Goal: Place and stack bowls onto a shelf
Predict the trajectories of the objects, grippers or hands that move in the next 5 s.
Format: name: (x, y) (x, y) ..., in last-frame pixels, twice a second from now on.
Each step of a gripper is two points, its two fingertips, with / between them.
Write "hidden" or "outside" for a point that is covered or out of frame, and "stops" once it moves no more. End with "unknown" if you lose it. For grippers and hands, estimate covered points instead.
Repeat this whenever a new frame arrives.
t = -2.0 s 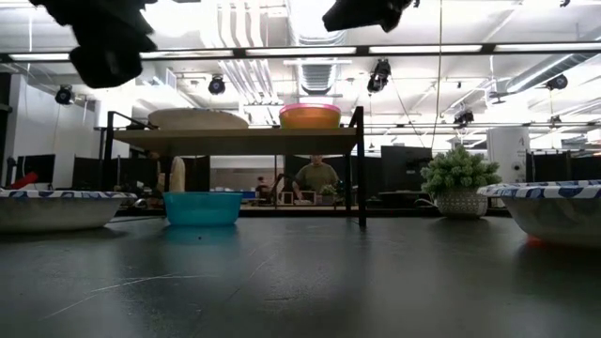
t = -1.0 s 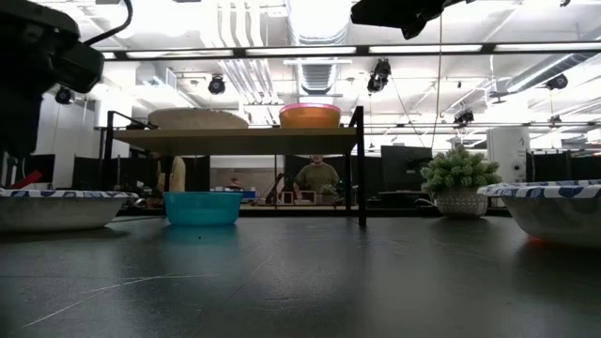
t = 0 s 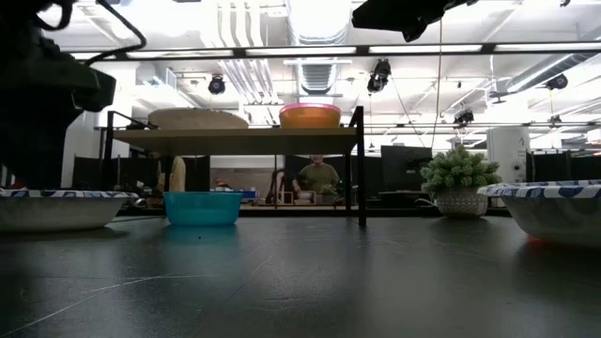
blue-patterned paper bowl: (49, 210) (49, 210) (58, 191) (81, 134) (116, 85) (187, 27) (197, 50) (198, 75) (197, 95) (196, 110) (196, 115)
left gripper: (39, 203)/(43, 205) (50, 208)/(47, 214) (55, 172)/(53, 177) (78, 100)/(75, 104) (87, 57)/(83, 61) outside (178, 41)/(176, 45) (188, 65)/(185, 69) (190, 87)/(187, 90) (189, 89)/(185, 93) (185, 62)/(179, 65)
right gripper: (352, 12)/(355, 27) (353, 14)/(355, 28) (353, 16)/(355, 30) (353, 19)/(356, 33) (354, 20)/(356, 34) (354, 20)/(356, 34) (354, 21)/(356, 34) (355, 25)/(357, 37) (356, 26)/(358, 38) (356, 26)/(358, 38) (356, 31)/(358, 44)

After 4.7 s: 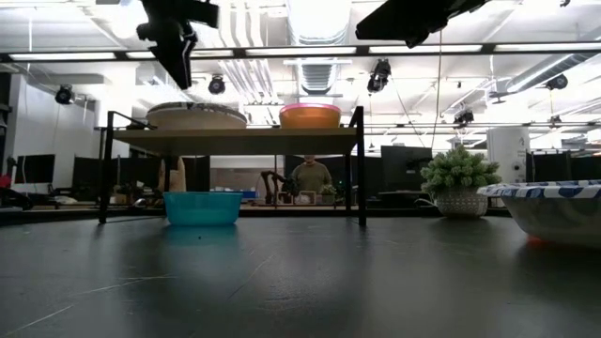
blue-patterned paper bowl: (569, 213) (569, 213) (569, 213) (569, 213) (569, 213) (566, 213) (559, 212) (548, 212) (534, 213) stops
left gripper: (190, 85)/(184, 89) (182, 46)/(175, 49) (175, 6)/(166, 8) (184, 19)/(180, 25) (188, 27)/(184, 33) (188, 29)/(183, 36) (188, 29)/(184, 36) (182, 39)/(177, 45) (165, 64)/(159, 69) (168, 99)/(161, 104) (192, 170)/(184, 176)
right gripper: (356, 26)/(358, 38) (357, 34)/(358, 47) (358, 42)/(359, 55) (388, 66)/(389, 78) (440, 103)/(446, 108) (478, 140)/(488, 143) (493, 174)/(503, 178) (478, 184)/(487, 188) (418, 156)/(424, 160) (345, 104)/(349, 112) (328, 91)/(332, 100)

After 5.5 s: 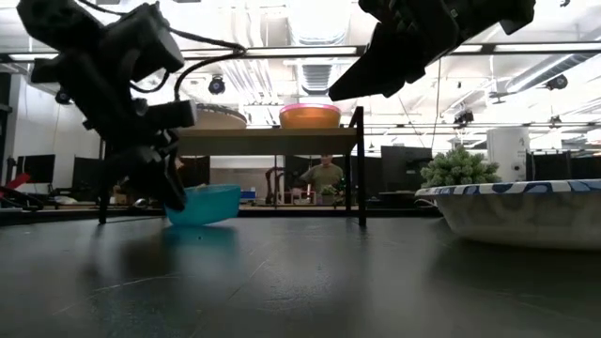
blue plastic bowl: (202, 205) (187, 198) (226, 145) (266, 91) (298, 53) (302, 72) (306, 92) (308, 104) (309, 110) stops
left gripper: (186, 202)/(180, 211) (183, 207)/(179, 213) (226, 147)/(222, 153) (268, 88)/(265, 94) (303, 44)/(300, 49) (308, 61)/(304, 66) (312, 78)/(309, 83) (289, 63)/(286, 70) (205, 29)/(199, 39) outside outside
right gripper: (329, 91)/(332, 100) (329, 91)/(332, 100) (347, 59)/(351, 65) (366, 26)/(370, 29) (382, 0)/(385, 1) (383, 0)/(387, 1) (384, 0)/(389, 1) (386, 0)/(390, 5) (385, 3)/(388, 12) outside outside

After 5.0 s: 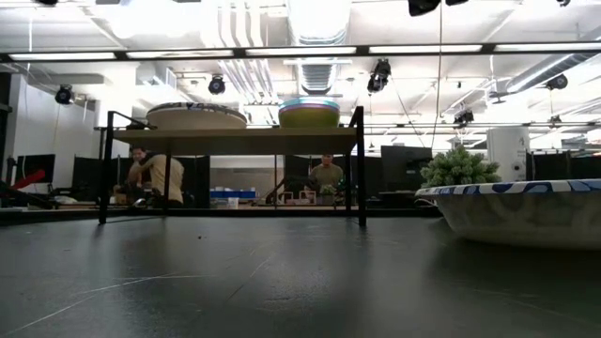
blue-patterned paper bowl: hidden hidden (3, 192) (92, 102) (181, 11) (187, 41) (192, 72) (196, 97) (196, 104) (196, 110) (196, 110)
left gripper: outside outside outside outside outside outside outside (204, 73)/(201, 77) (211, 56)/(208, 60) (212, 37)/(208, 42) (185, 12)/(180, 19)
right gripper: outside outside outside outside outside outside outside (377, 0)/(381, 0) (377, 0)/(380, 2) (382, 13)/(394, 21) (409, 77)/(470, 107)

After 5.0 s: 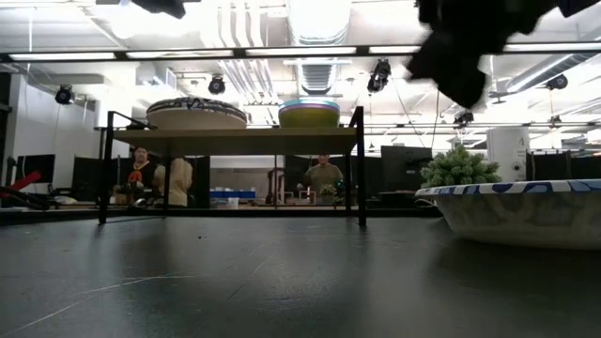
orange plastic bowl: hidden hidden hidden hidden (575, 192) hidden hidden hidden hidden (528, 166) (414, 96)
left gripper: (185, 12)/(180, 19) (203, 43)/(198, 49) (203, 52)/(199, 57) (204, 52)/(199, 57) (205, 52)/(200, 57) (204, 52)/(199, 58) (204, 53)/(199, 58) (202, 59)/(195, 64) (204, 59)/(198, 65) (202, 59)/(196, 66) (185, 24)/(181, 30)
right gripper: (409, 77)/(470, 107) (479, 133)/(493, 140) (503, 173)/(519, 177) (514, 201)/(529, 204) (510, 202)/(525, 204) (499, 186)/(516, 187) (488, 170)/(507, 170) (521, 174)/(550, 172) (539, 209)/(557, 209) (504, 151)/(511, 152) (385, 29)/(391, 32)

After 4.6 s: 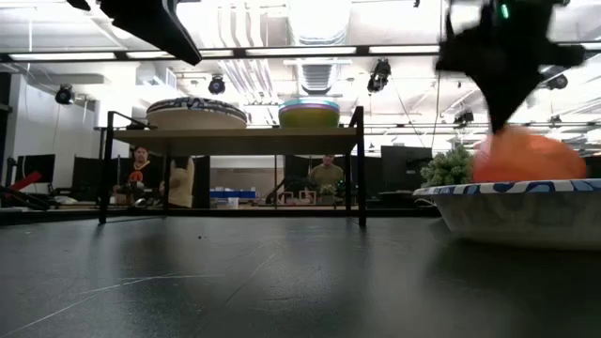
blue-patterned paper bowl: (530, 214) (530, 214) (568, 214) stops
orange plastic bowl: (528, 166) (386, 79) (279, 192) (269, 209) (272, 194) (279, 155) (294, 121) (309, 87) (311, 89) (310, 99) (310, 107)
left gripper: (201, 59)/(195, 66) (181, 15)/(177, 21) (179, 18)/(176, 23) (182, 22)/(178, 27) (179, 8)/(175, 15) stops
right gripper: (495, 134)/(500, 135) (358, 3)/(363, 7) (344, 37)/(349, 43) (284, 94)/(292, 103) (259, 154)/(264, 162) (264, 155)/(269, 162) (278, 121)/(283, 127) (293, 87)/(298, 92) (294, 79)/(300, 84) stops

